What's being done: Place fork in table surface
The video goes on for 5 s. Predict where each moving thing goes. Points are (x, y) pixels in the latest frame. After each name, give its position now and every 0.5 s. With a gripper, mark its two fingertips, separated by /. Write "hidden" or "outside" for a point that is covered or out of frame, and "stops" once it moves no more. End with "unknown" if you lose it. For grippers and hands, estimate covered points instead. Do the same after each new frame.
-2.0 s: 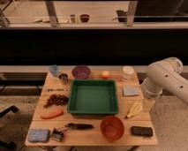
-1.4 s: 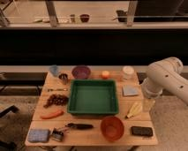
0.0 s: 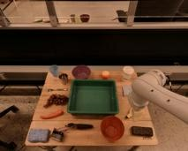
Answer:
robot's right gripper: (134, 118)/(125, 96) (132, 121)/(123, 101) (133, 123)/(125, 104) (128, 124)/(122, 108) (111, 120)/(101, 100) (88, 115)/(78, 96) (67, 111)/(57, 93) (54, 106)/(45, 90) (55, 109)/(49, 97) (53, 110)/(44, 93) (54, 103)/(45, 87)

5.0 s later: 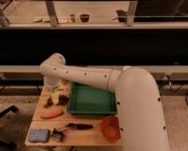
robot's right gripper: (54, 103)/(45, 87) (55, 99)/(47, 84) (53, 95)/(45, 80) (54, 93)/(45, 79) (51, 90)/(45, 81) (53, 91)/(47, 82) (53, 92)/(48, 83) (53, 92)/(50, 84) (54, 92)/(51, 84) (53, 92)/(51, 84) (54, 90)/(53, 86)

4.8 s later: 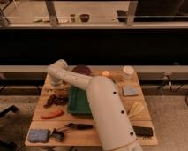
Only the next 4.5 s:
metal fork: (57, 90) (57, 90) (57, 86) (55, 85) (54, 84) (56, 85) (55, 87) (54, 89) (54, 91) (53, 91)
robot's right gripper: (54, 92)/(52, 84) (55, 89)/(55, 88) (52, 88)/(52, 87) (48, 86)/(47, 85) (48, 85)/(48, 84) (51, 86)/(50, 85) (51, 88)/(51, 86) (52, 93)/(50, 83) (51, 95)/(49, 80) (52, 94)/(50, 79)

